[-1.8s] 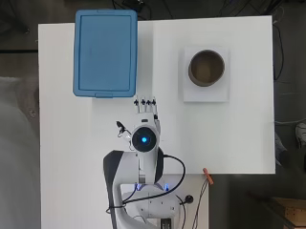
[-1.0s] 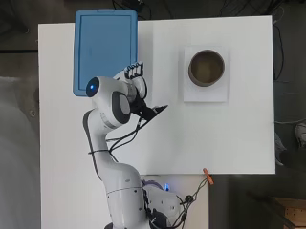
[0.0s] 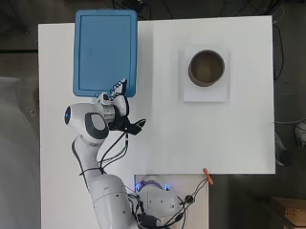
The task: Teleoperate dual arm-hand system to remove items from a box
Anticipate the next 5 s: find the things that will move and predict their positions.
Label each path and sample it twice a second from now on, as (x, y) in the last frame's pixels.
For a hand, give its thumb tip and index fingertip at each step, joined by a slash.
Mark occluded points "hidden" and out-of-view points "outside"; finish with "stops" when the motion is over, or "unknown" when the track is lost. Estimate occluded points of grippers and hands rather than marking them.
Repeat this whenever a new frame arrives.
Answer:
blue plastic lid: (106, 53) (106, 53) (106, 53) (106, 53) (106, 53) (105, 52) (103, 50) (100, 45) (97, 39) stops
five-fingered robot hand: (100, 99)/(111, 90) (97, 91)/(108, 80) (90, 92)/(100, 81) (92, 96)/(100, 85) (96, 95)/(104, 83) (96, 92)/(105, 79) (96, 89)/(105, 75) (89, 89)/(91, 80) (85, 92)/(79, 86) (94, 90)/(100, 79) (96, 85)/(105, 76)

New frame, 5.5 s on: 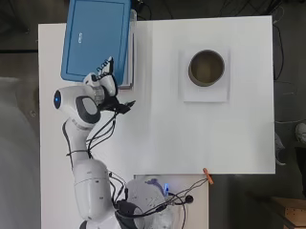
blue plastic lid: (97, 39) (95, 38) (93, 37) (91, 37) (91, 37) (89, 33) (85, 34) (43, 129) (97, 187) (98, 202) (98, 213)
five-fingered robot hand: (91, 80)/(99, 69) (94, 78)/(101, 68) (91, 79)/(98, 68) (88, 80)/(94, 68) (91, 79)/(98, 68) (93, 75)/(95, 66) (88, 75)/(83, 71) (62, 143)/(55, 142) (66, 179)/(53, 161) (69, 143)/(63, 121) (81, 104)/(83, 80)

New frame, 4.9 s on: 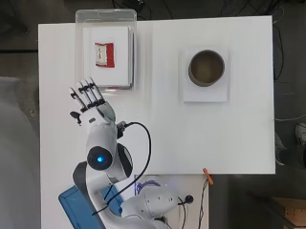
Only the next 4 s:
red and white snack packet: (105, 55) (105, 55) (105, 55) (105, 55) hidden hidden (162, 69) (201, 73) (209, 64)
five-fingered robot hand: (71, 114)/(71, 88) (120, 67)/(131, 45) (102, 67)/(113, 45) (102, 59)/(110, 41) (106, 58)/(110, 46) (127, 64)/(131, 54) (160, 74)/(164, 65) (196, 77)/(203, 68) (204, 68)/(212, 57)

